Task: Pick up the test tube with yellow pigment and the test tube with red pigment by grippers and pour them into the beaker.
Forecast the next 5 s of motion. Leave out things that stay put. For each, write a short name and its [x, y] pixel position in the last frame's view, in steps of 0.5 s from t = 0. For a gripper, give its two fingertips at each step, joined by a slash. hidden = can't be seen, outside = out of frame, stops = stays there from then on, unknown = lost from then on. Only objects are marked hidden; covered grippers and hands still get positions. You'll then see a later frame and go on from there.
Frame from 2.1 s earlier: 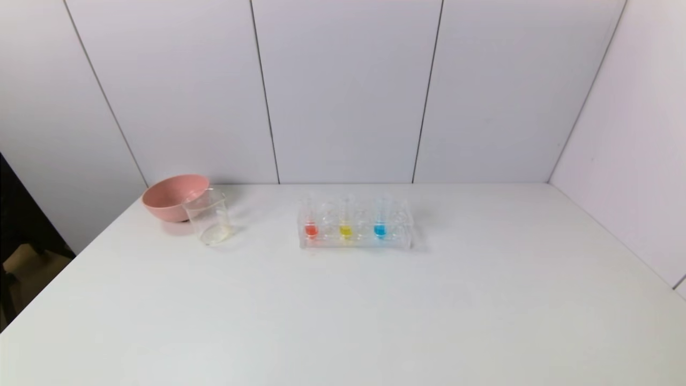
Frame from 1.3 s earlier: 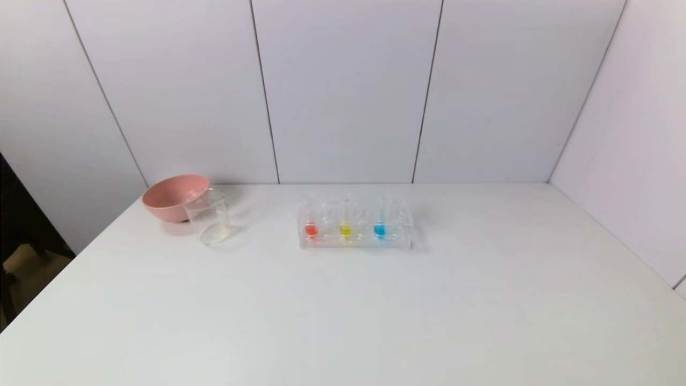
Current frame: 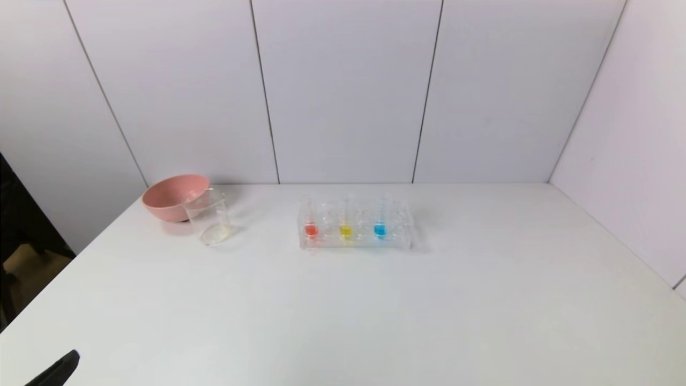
test tube with red pigment: [310, 218] [310, 218] hidden hidden hidden hidden hidden hidden hidden hidden [230, 200]
robot's left gripper: [7, 319]/[73, 343] [153, 257]/[198, 282] [233, 235]/[284, 244] [271, 219]/[321, 223] [284, 209]/[330, 213] [285, 202]/[326, 205] [304, 202]/[314, 203] [304, 202]/[314, 202] [303, 170]/[314, 171] [296, 155]/[308, 156] [235, 172]/[246, 175]

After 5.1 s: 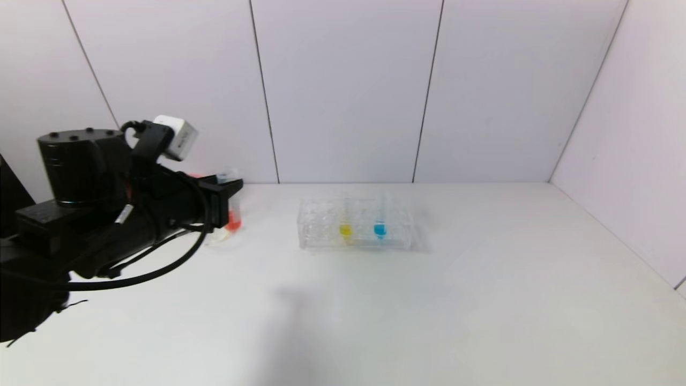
test tube with red pigment: [230, 200] [185, 212] [159, 215] [162, 206] [157, 203] [152, 201] [150, 198] [158, 197] [159, 200] [156, 199] [154, 197]
robot's left gripper: [221, 180]/[232, 183] [161, 197]/[172, 200] [162, 191]/[171, 196] [169, 187]/[176, 193] [165, 179]/[171, 185] [156, 180]/[161, 187] [166, 180]/[171, 188] [174, 180]/[178, 188] [176, 185]/[179, 194] [174, 186]/[177, 196] [169, 185]/[172, 195]

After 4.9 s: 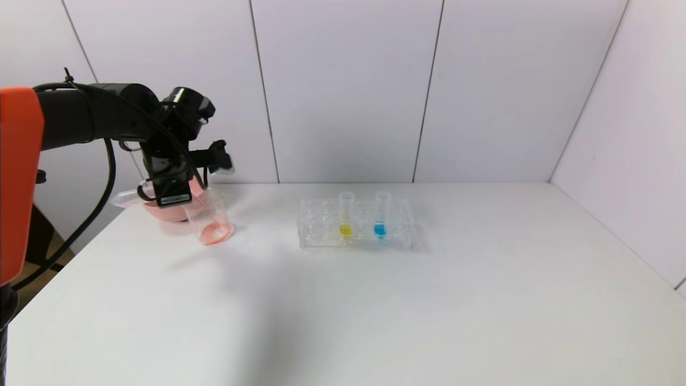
test tube with red pigment: [153, 197] [158, 196] [156, 193] [158, 183] [159, 173] [160, 166] [163, 170] [169, 175] [178, 184] [183, 194] [184, 196]
robot's left gripper: [169, 184]/[171, 194] [172, 187]/[173, 197] [173, 180]/[176, 190] [165, 156]/[176, 162] [155, 158]/[168, 159] [142, 140]/[156, 138] [142, 147]/[154, 145] [148, 144]/[159, 142] [155, 149]/[166, 147] [140, 150]/[178, 143] [130, 142]/[183, 134]

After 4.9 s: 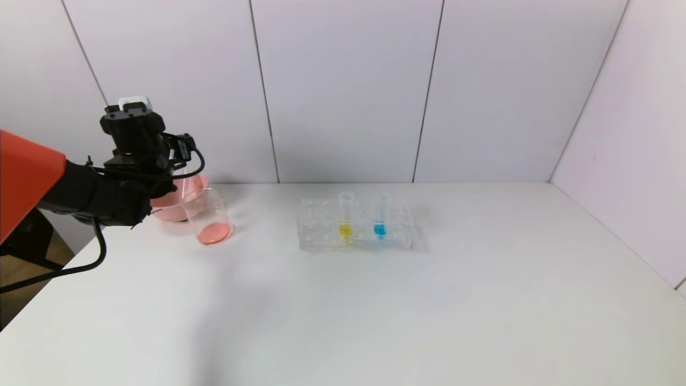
robot's left gripper: [132, 144]/[182, 135] [140, 158]/[194, 156] [192, 211]/[240, 234] [230, 230]/[280, 256] [292, 206]/[343, 221] [311, 202]/[361, 210] [320, 198]/[369, 204] [316, 196]/[362, 201] [319, 197]/[363, 201] [334, 199]/[349, 201] [336, 183]/[346, 184]

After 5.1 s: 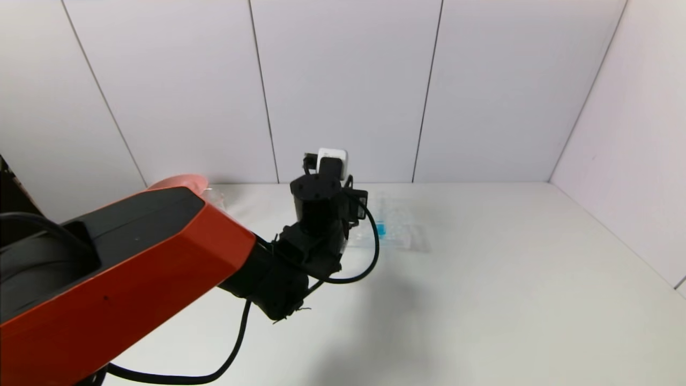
test tube with yellow pigment: hidden hidden [289, 165] [239, 180] [189, 195] [157, 204] [163, 203] [164, 202] [159, 204] [164, 200] [164, 197]
robot's left gripper: [335, 176]/[345, 177] [329, 139]/[341, 139] [284, 141]/[296, 143] [184, 160]/[196, 161] [145, 180]/[155, 184] [164, 189]/[173, 194] [175, 191]/[182, 197] [174, 181]/[181, 188] [170, 182]/[176, 189] [177, 179]/[182, 186] [179, 179]/[184, 187]

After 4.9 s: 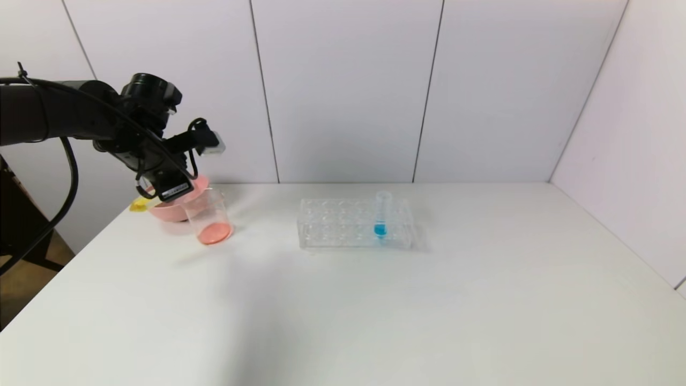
test tube with yellow pigment: [164, 197] [161, 193] [163, 194] [164, 195] [166, 196] [167, 197] [167, 196] [172, 203] [153, 222] [134, 217] [119, 202]
robot's left gripper: [179, 178]/[184, 187] [177, 177]/[181, 186] [173, 181]/[175, 190] [174, 183]/[176, 193] [179, 186]/[181, 196] [179, 186]/[181, 196] [180, 185]/[182, 195] [185, 182]/[192, 190] [167, 199]/[177, 204] [135, 206]/[148, 210] [97, 178]/[112, 177]

